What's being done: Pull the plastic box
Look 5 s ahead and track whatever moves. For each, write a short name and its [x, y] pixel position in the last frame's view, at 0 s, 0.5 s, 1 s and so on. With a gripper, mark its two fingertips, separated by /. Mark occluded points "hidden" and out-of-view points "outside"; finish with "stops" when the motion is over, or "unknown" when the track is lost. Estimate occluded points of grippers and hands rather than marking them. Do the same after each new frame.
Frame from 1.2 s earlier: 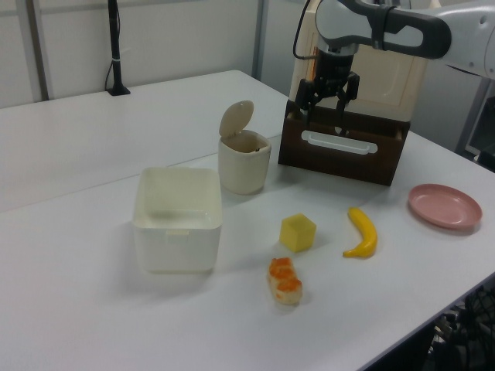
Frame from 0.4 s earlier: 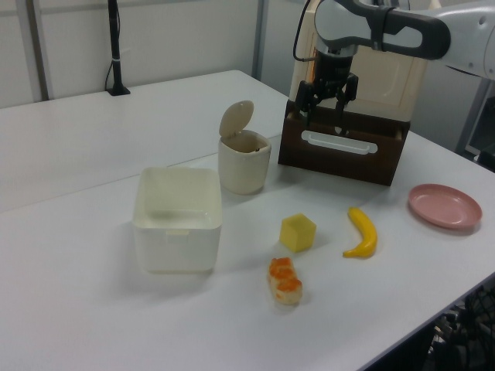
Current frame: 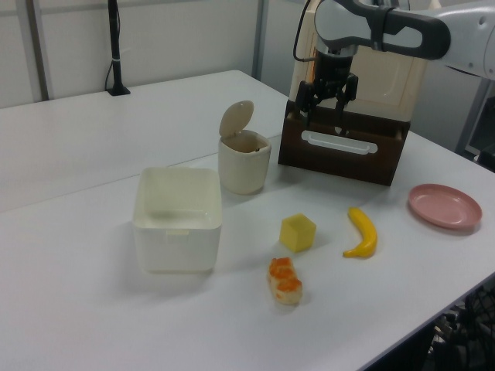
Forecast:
gripper: [337, 119]/[307, 125] [337, 119]/[307, 125] [337, 119]/[307, 125] [337, 119]/[307, 126] [329, 122]/[299, 129] [303, 136]/[271, 142] [293, 149]/[265, 158] [256, 173]/[242, 190] [225, 168]/[221, 190] [200, 197]/[199, 222] [208, 194]/[208, 219]

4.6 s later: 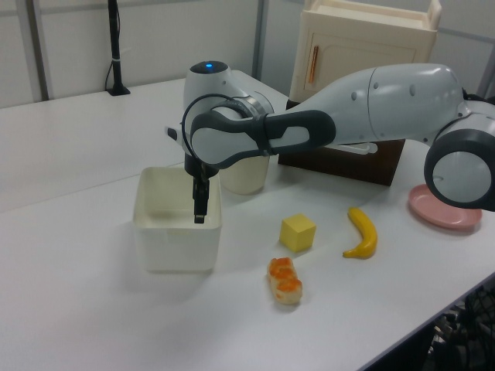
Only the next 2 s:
white plastic box: [179, 218] [182, 218] [202, 216] stops
gripper: [200, 197]/[199, 221] [215, 193]/[216, 217] [235, 181]/[237, 203] [244, 154]/[245, 176] [311, 118]/[292, 133]

